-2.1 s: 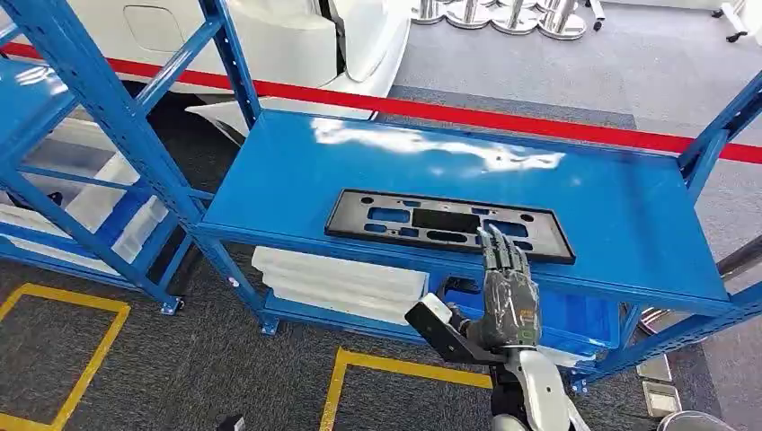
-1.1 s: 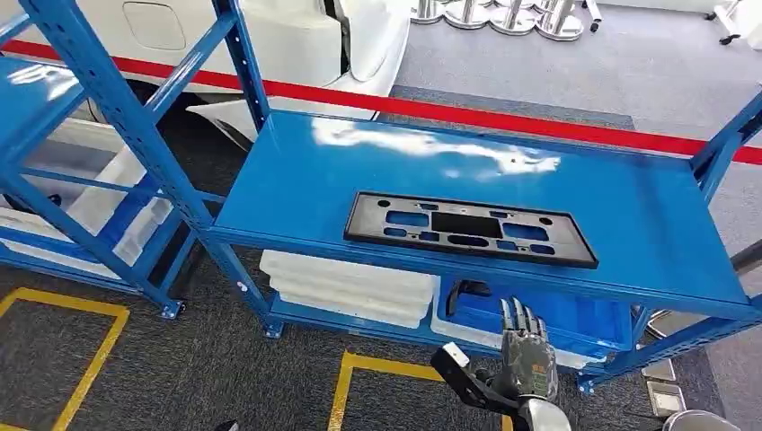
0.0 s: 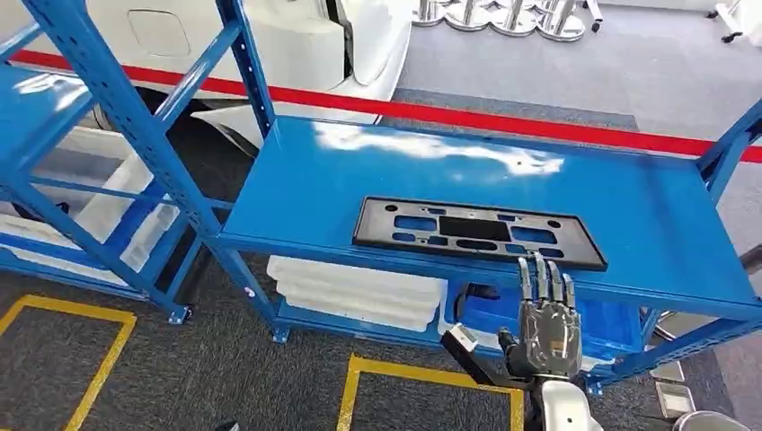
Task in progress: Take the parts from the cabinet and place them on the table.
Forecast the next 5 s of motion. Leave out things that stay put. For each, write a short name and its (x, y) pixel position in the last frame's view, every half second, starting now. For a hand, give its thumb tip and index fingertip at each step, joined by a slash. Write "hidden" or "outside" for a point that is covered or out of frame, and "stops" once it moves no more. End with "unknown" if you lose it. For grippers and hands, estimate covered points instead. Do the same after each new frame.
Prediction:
black license plate holder: (477, 232) (492, 237) (487, 243) (506, 265) (508, 286) (511, 303) (518, 312) (521, 315) (513, 314) stops
right robot hand: (502, 332)/(523, 258) (502, 330)/(526, 258) (512, 333)/(538, 260) (513, 337)/(542, 263) (539, 347)/(572, 274) (546, 354)/(583, 282) (555, 358)/(593, 286) (558, 360)/(596, 288) (562, 358)/(598, 286) stops

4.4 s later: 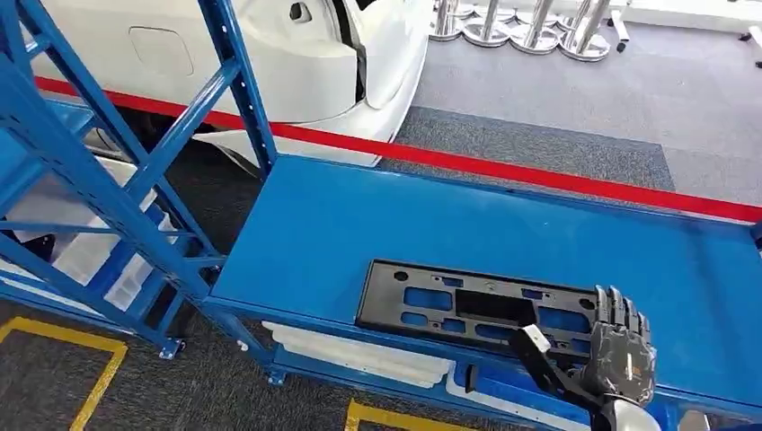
black license plate holder: (501, 314) (511, 317) (497, 314) (503, 309) (511, 300) (502, 288) (533, 200) (732, 268) (750, 307) (748, 311) (746, 313)
right robot hand: (563, 358)/(599, 287) (563, 360)/(599, 287) (586, 348)/(605, 294) (601, 340)/(612, 301) (611, 336)/(618, 305) (596, 333)/(601, 307) (602, 316)/(615, 281) (676, 283)/(707, 262) (702, 296)/(743, 298) (690, 300)/(731, 300) (681, 303)/(721, 300)

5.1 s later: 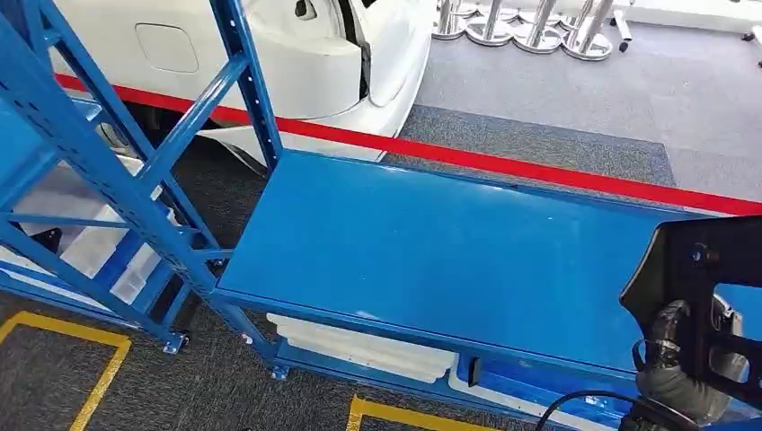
black license plate holder: (745, 313) (743, 315) (742, 313) (742, 313) (741, 310) (741, 310) (738, 308) (736, 305) (735, 300) stops
right robot hand: (680, 304)/(719, 300) (674, 310)/(712, 305) (669, 306)/(706, 301) (670, 305)/(706, 298) (666, 300)/(700, 293) (664, 302)/(698, 293) (659, 300)/(692, 291) (655, 298)/(687, 288) (654, 295)/(684, 283) (651, 295)/(681, 280) (651, 293)/(681, 276)
second robot's right hand: outside outside outside outside (2, 357)/(21, 358) (7, 315)/(32, 317) (19, 289)/(44, 292) (32, 265)/(57, 269) (57, 250)/(78, 255) (95, 233)/(108, 245) (242, 133)/(254, 148)

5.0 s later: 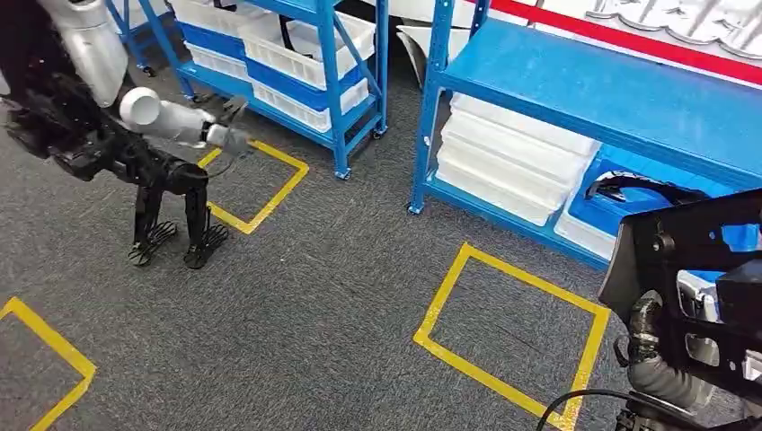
right robot hand: (651, 293)/(681, 276) (652, 293)/(682, 280) (654, 288)/(684, 276) (647, 286)/(677, 273) (640, 285)/(670, 271) (636, 286)/(666, 274) stops
second robot's right hand: (242, 133)/(254, 148) (295, 127)/(307, 141) (309, 127)/(319, 142) (333, 123)/(341, 139) (353, 122)/(360, 138) (377, 122)/(383, 138) (400, 122)/(405, 137) (425, 123)/(430, 139) (445, 125)/(450, 142) (467, 127)/(470, 145) (501, 134)/(504, 152)

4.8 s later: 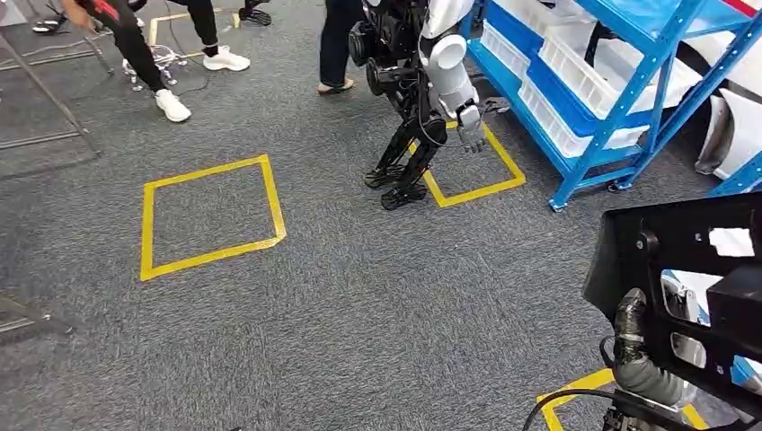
second robot's right hand: (481, 129)/(485, 146) (531, 142)/(532, 161) (595, 167)/(594, 188) (646, 187)/(643, 210) outside outside outside outside outside outside outside

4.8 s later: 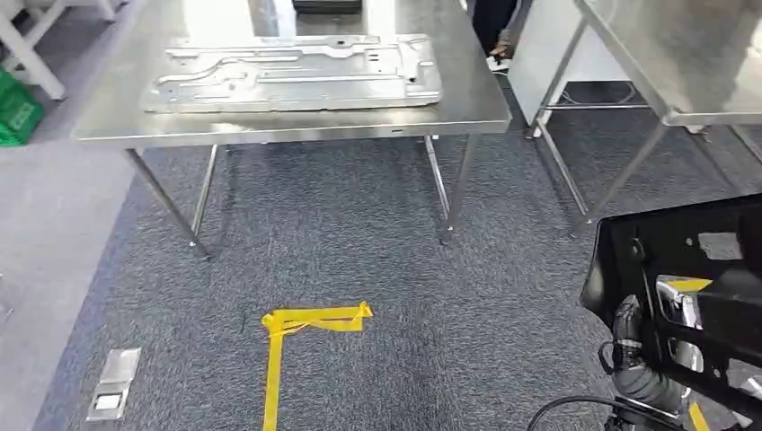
black license plate holder: (724, 302) (723, 303) (723, 304) (722, 306) (721, 309) (696, 310) (562, 295) (429, 280) (408, 256) (462, 227) (516, 199)
right robot hand: (631, 298)/(660, 285) (631, 299)/(659, 286) (630, 300)/(659, 288) (629, 302)/(657, 290) (627, 306)/(655, 294) (627, 309)/(651, 292) (607, 299)/(617, 269) (588, 290)/(582, 246) (596, 272)/(588, 228) (622, 250)/(621, 212) (648, 228)/(655, 197)
human hand on the right: outside outside outside (126, 58)/(140, 67) (136, 50)/(151, 60) (143, 59)/(159, 67) (144, 68)/(160, 76) (145, 76)/(161, 86) stops
human hand on the left: outside outside outside outside outside outside outside (26, 2)/(44, 17) (28, 6)/(44, 24) (32, 13)/(44, 36) (35, 19)/(44, 49)

